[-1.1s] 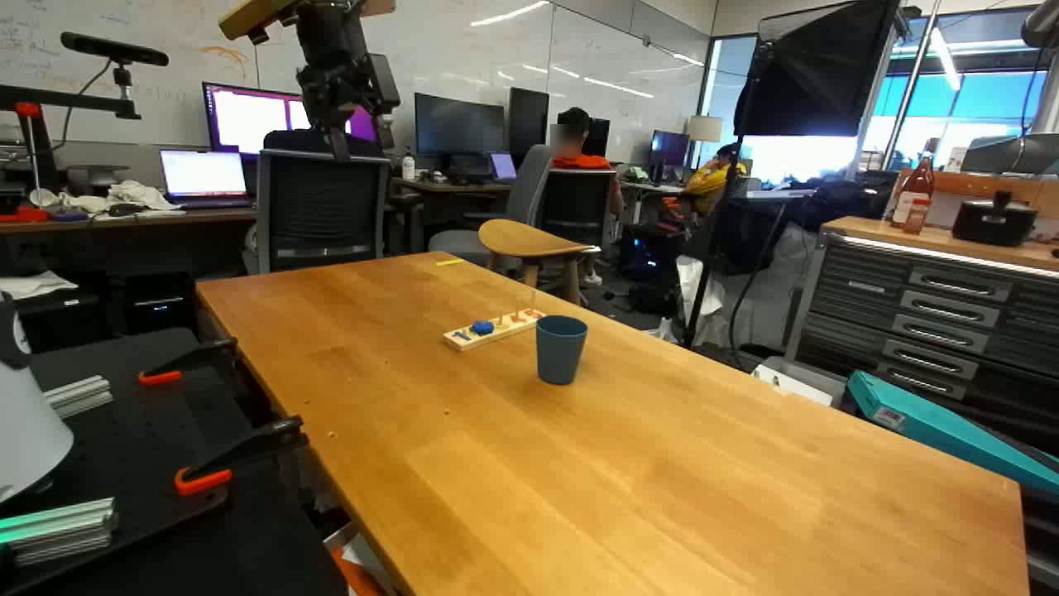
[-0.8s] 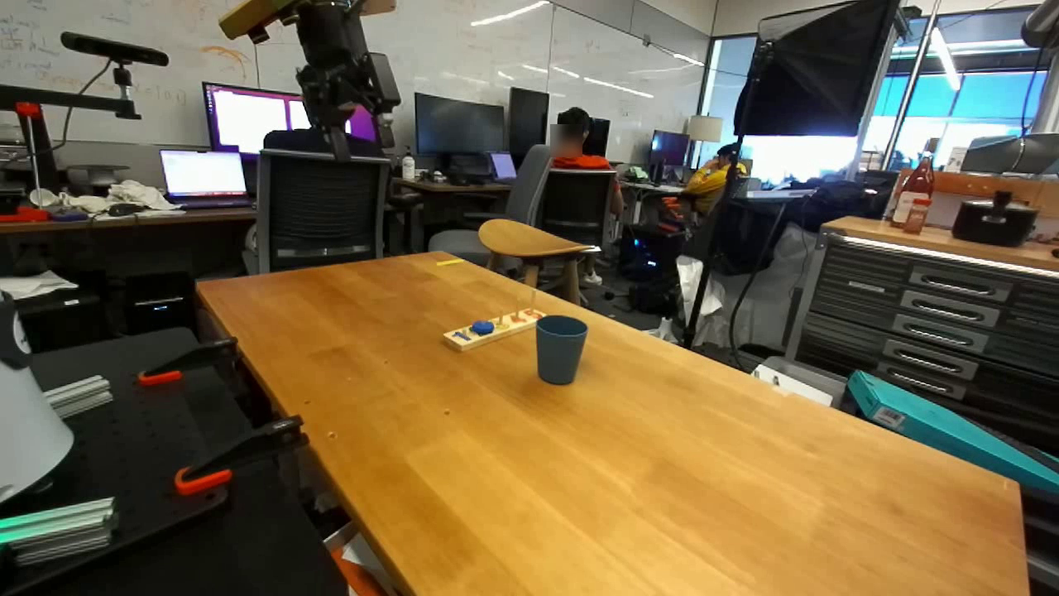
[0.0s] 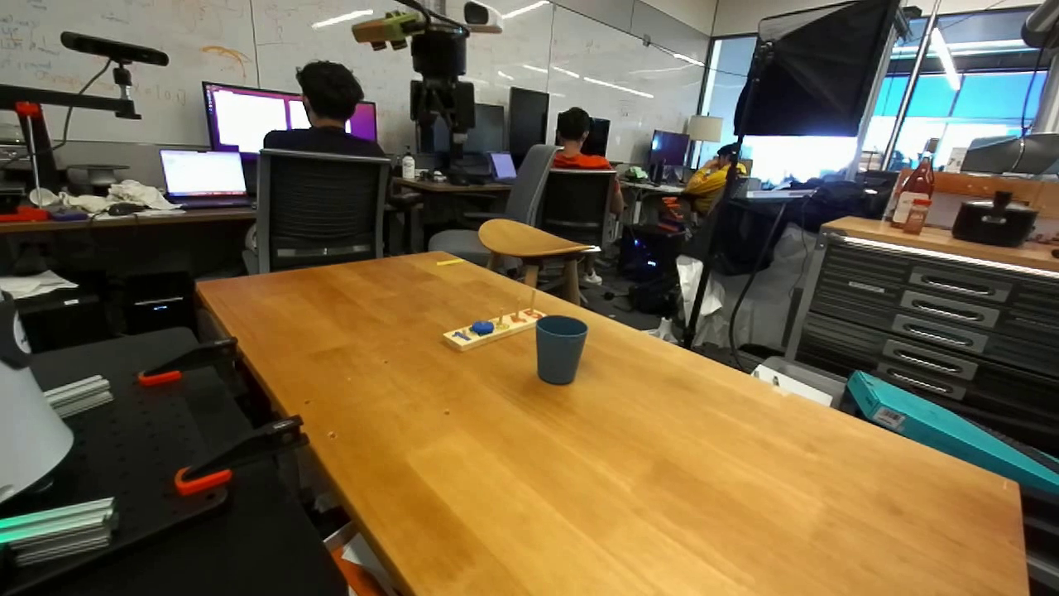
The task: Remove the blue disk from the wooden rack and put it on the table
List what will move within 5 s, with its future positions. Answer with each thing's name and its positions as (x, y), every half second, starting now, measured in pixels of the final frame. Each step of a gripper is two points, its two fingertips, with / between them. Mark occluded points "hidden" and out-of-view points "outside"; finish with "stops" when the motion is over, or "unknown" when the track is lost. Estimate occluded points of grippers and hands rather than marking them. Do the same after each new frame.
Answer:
blue disk: (482, 328) (482, 328) (482, 328) (482, 328) (482, 328) (482, 328) (483, 328) (487, 324) (488, 302) (514, 311) (536, 361)
gripper: (455, 159)/(428, 152) (485, 243)/(464, 231) (487, 258)/(464, 246) (486, 315)/(462, 298) (484, 330)/(462, 311) (488, 330)/(468, 312) (491, 333)/(477, 320) (494, 333)/(485, 325) (495, 313)/(486, 306) (523, 312)/(515, 305) (548, 338)/(537, 327)

